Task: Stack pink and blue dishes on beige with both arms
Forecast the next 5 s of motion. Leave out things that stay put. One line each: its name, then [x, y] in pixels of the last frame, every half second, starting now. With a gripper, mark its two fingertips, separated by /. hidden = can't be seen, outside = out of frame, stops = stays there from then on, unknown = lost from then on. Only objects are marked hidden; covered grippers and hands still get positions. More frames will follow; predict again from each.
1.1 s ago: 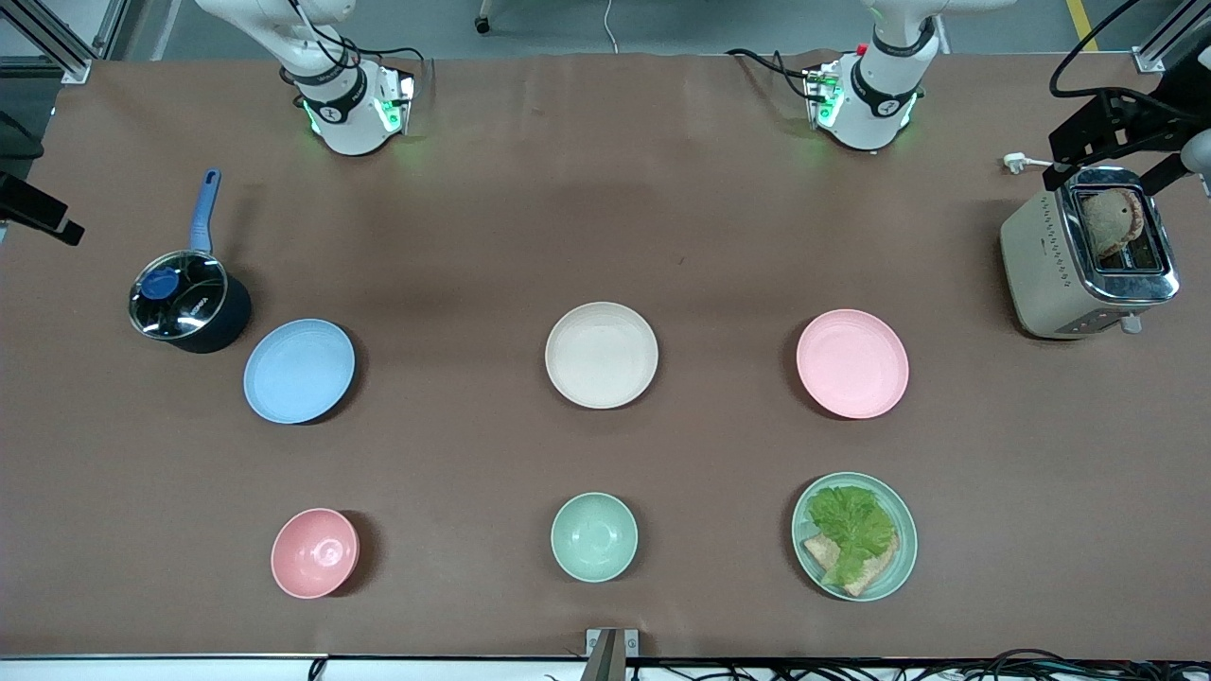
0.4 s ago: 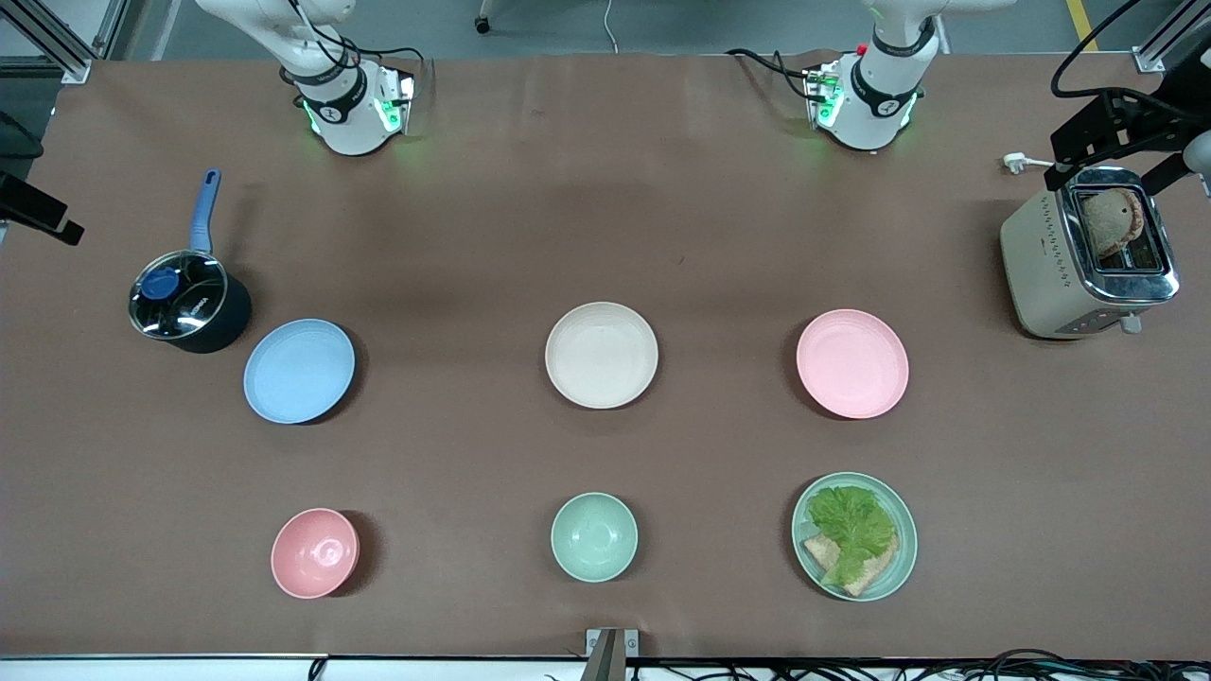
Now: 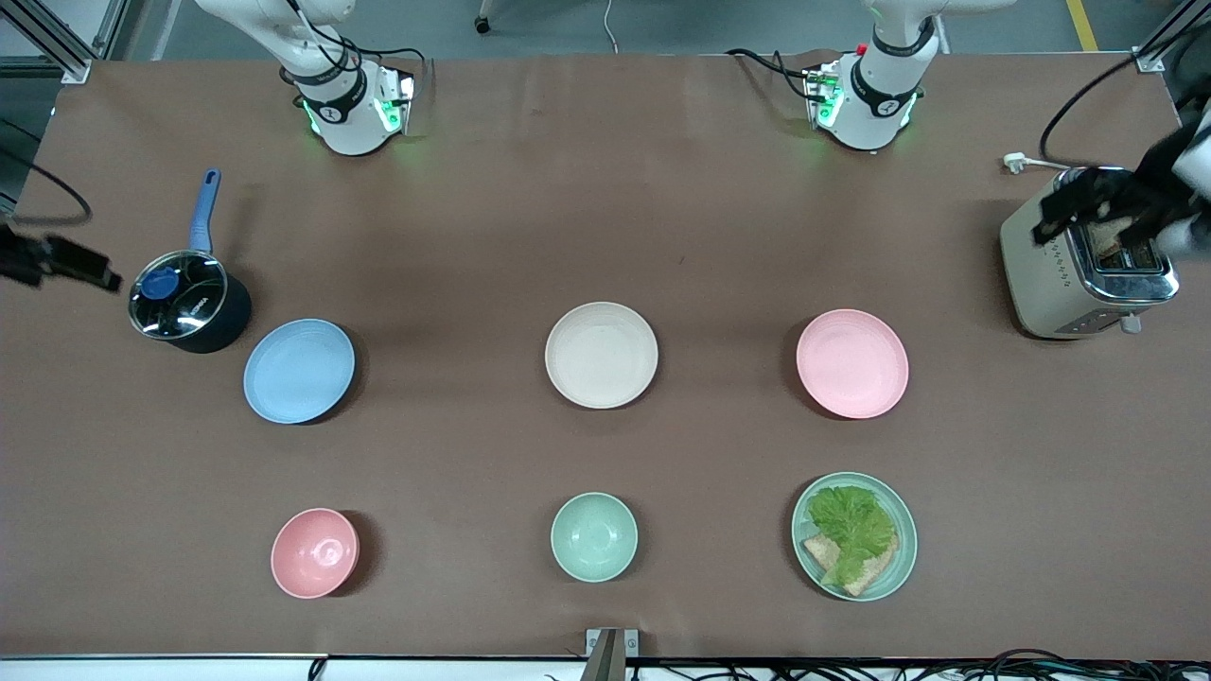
pink plate: [851, 363] [851, 363] [851, 363] [852, 364] [853, 365] [794, 349] [683, 339] [621, 345] [603, 351] stops
blue plate: [299, 371] [299, 371] [299, 371] [299, 371] [301, 371] [273, 371] [257, 374] [314, 376] [406, 371] [479, 340] [530, 340]
robot's left gripper: [1037, 239]/[1115, 243] [948, 329]/[1005, 339] [907, 352]/[952, 357] [887, 359]/[916, 362] [900, 365]/[903, 365] [874, 356]/[876, 356] [728, 334]/[730, 334] [660, 348]/[662, 348] [647, 344]/[653, 344] [636, 352]/[674, 352] [752, 354]/[811, 349]
robot's right gripper: [44, 279]/[116, 284] [145, 368]/[202, 360] [211, 381]/[253, 369] [242, 376]/[268, 367] [258, 374]/[269, 371] [224, 374]/[226, 373] [182, 373]/[185, 373] [255, 374]/[258, 374] [345, 363]/[348, 364] [424, 330]/[427, 330] [511, 327]/[514, 327]

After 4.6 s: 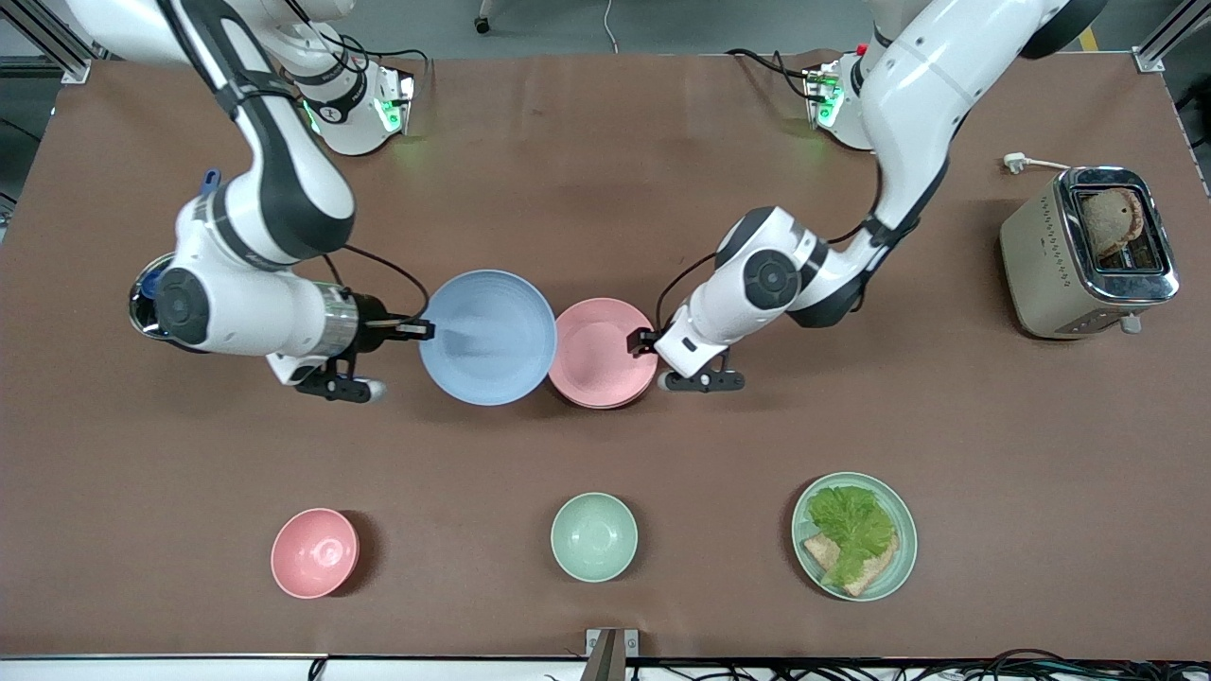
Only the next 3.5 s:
blue plate: [486, 337] [535, 340] [583, 343] [601, 347] stops
robot's left gripper: [637, 353]/[679, 354] [772, 352]/[832, 347] [947, 297]/[1022, 299] [1058, 221]/[1146, 221] [1083, 216]/[1176, 215] [1072, 214]/[1161, 214] stops
robot's right gripper: [429, 330]/[432, 330] [519, 326]/[522, 326] [550, 337]/[553, 337] [548, 334]/[554, 334] [502, 332]/[543, 334] [269, 305]/[327, 318] [35, 254]/[104, 269] outside/[73, 254]

